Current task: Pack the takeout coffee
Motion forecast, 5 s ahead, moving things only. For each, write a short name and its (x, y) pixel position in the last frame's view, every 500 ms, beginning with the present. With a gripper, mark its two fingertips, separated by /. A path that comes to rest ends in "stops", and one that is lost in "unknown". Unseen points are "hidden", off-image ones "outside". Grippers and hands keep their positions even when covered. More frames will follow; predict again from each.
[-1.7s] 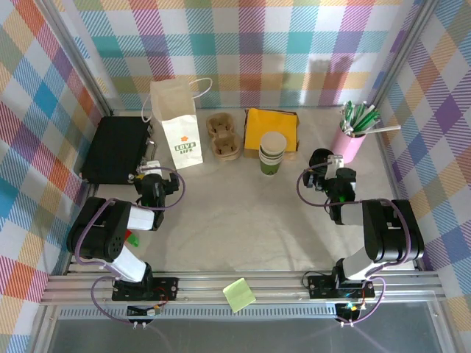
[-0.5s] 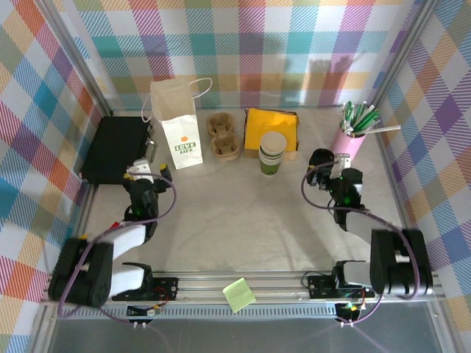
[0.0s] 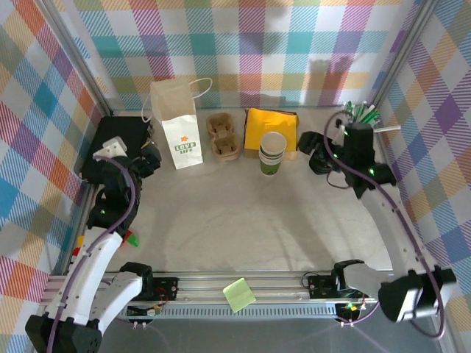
green paper cup: (272, 147) (272, 147) (272, 147) (272, 139) (268, 128) (254, 141) (240, 175) (241, 190) stops
robot's left gripper: (121, 159)/(148, 146) (152, 165)/(177, 156) (157, 167)/(181, 159) (156, 165)/(180, 157) (153, 162)/(178, 154) (152, 163)/(177, 155) (152, 164)/(176, 156) stops
robot's right gripper: (303, 140)/(325, 150) (279, 145)/(296, 151) (281, 143)/(288, 145) (285, 138)/(285, 138) (284, 119)/(285, 119) (272, 133)/(273, 133) (253, 168)/(254, 168) (253, 183)/(253, 183) (251, 187)/(255, 187) (259, 166)/(272, 165) (311, 143)/(323, 146)

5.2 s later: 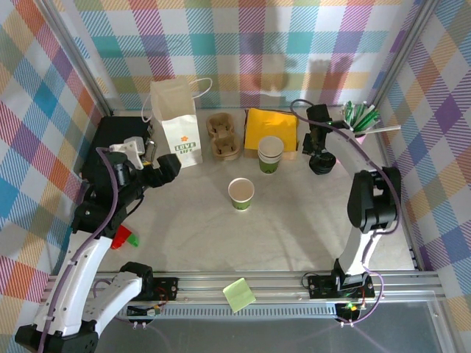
black cup lid: (322, 158) (322, 158) (322, 158) (322, 157) (322, 156) (322, 154) (298, 154) (273, 154) (260, 154) (258, 154) (252, 151)
robot's left gripper: (152, 164)/(176, 158) (151, 163)/(175, 157) (151, 163)/(175, 157) (151, 163)/(175, 157) (151, 163)/(176, 157) (167, 161)/(190, 157) (223, 165)/(244, 168) (243, 163)/(262, 167) (251, 163)/(264, 165) (255, 163)/(259, 164) (245, 156)/(248, 156)
robot's right gripper: (310, 150)/(321, 153) (313, 148)/(323, 151) (312, 152)/(320, 155) (313, 152)/(318, 154) (315, 152)/(316, 153) (312, 140)/(313, 140) (277, 143)/(277, 144) (259, 149)/(260, 149) (252, 151)/(253, 152) (252, 150)/(255, 153) (271, 144)/(281, 144)

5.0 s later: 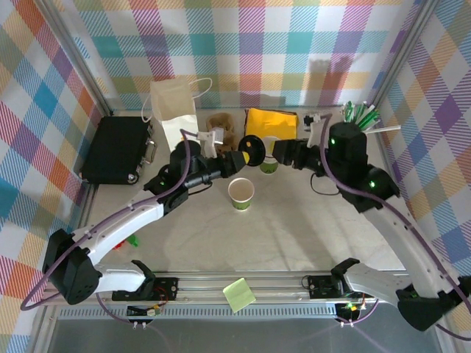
black cup lid: (252, 151) (242, 156) (240, 161) (240, 161) (239, 162) (241, 173) (244, 184) (242, 186) stops
robot's left gripper: (244, 156)/(247, 156) (235, 162)/(237, 160) (233, 168)/(235, 165) (233, 168)/(235, 165) (217, 170)/(226, 161) (197, 165)/(213, 163) (206, 184)/(222, 180) (211, 186)/(225, 181) stops
robot's right gripper: (271, 145)/(281, 144) (251, 177)/(259, 164) (247, 175)/(253, 162) (246, 174)/(248, 167) (246, 167)/(247, 166) (254, 159)/(255, 158) (253, 181)/(254, 182) (252, 183)/(252, 184) (251, 185)/(255, 189) stops

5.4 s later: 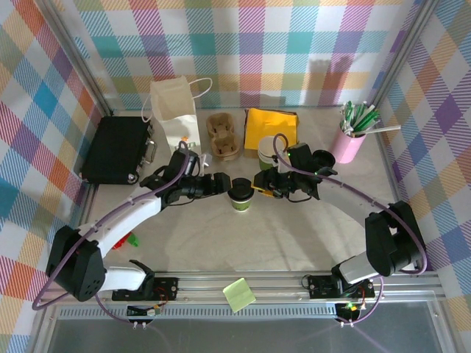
robot's left gripper: (215, 188)/(230, 184) (221, 189)/(235, 186) (224, 189)/(236, 186) (225, 189)/(235, 187) (227, 190)/(235, 188) (224, 191)/(235, 188) (198, 174)/(213, 170) (169, 174)/(187, 169) (170, 176)/(187, 171) (171, 178)/(189, 173) (172, 179)/(190, 174)
robot's right gripper: (252, 186)/(259, 190) (250, 186)/(258, 190) (249, 187)/(258, 191) (249, 188)/(258, 192) (249, 189)/(257, 192) (249, 185)/(260, 188) (245, 179)/(259, 179) (230, 190)/(252, 183) (230, 191)/(252, 184) (228, 192)/(248, 185) (230, 193)/(248, 186)

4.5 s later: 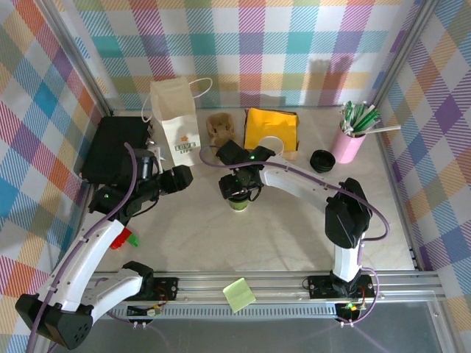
green paper cup: (238, 195) (238, 195) (259, 194) (285, 191) (312, 187) (323, 185) stops
black cup lid: (238, 190) (238, 190) (260, 189) (286, 186) (314, 182) (325, 180) stops
robot's left gripper: (171, 178)/(189, 173) (172, 179)/(190, 174) (172, 179)/(190, 174) (172, 179)/(189, 174) (172, 177)/(190, 172) (173, 177)/(190, 172) (177, 177)/(193, 172) (206, 169)/(222, 166) (214, 159)/(230, 155) (211, 155)/(224, 150) (211, 151)/(218, 148)
robot's right gripper: (228, 192)/(248, 185) (230, 193)/(248, 186) (241, 192)/(260, 185) (278, 187)/(297, 184) (310, 179)/(330, 181) (317, 176)/(338, 180) (315, 171)/(340, 175) (312, 156)/(338, 162) (300, 164)/(322, 172) stops

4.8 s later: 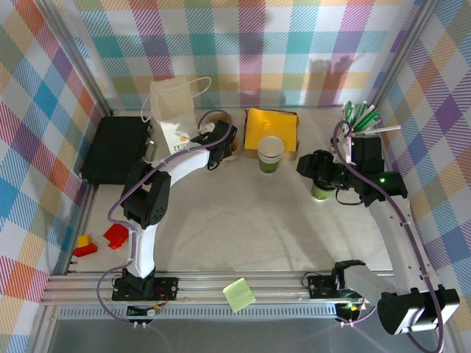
brown pulp cup carrier: (223, 135) (224, 134) (224, 132) (224, 131) (226, 122) (228, 117) (231, 141) (235, 166) (237, 180) stops
robot's left gripper: (210, 152)/(219, 149) (213, 150)/(218, 148) (216, 148)/(217, 148) (217, 144)/(217, 144) (221, 133)/(221, 133) (212, 131)/(212, 131) (220, 170)/(220, 170) (220, 178)/(220, 178) stops
robot's right gripper: (299, 165)/(320, 173) (299, 166)/(320, 173) (299, 166)/(320, 173) (299, 167)/(321, 174) (300, 166)/(321, 172) (290, 154)/(308, 151) (246, 163)/(264, 147) (241, 174)/(256, 158) (242, 184)/(254, 169) (241, 184)/(253, 170) (240, 183)/(250, 171)

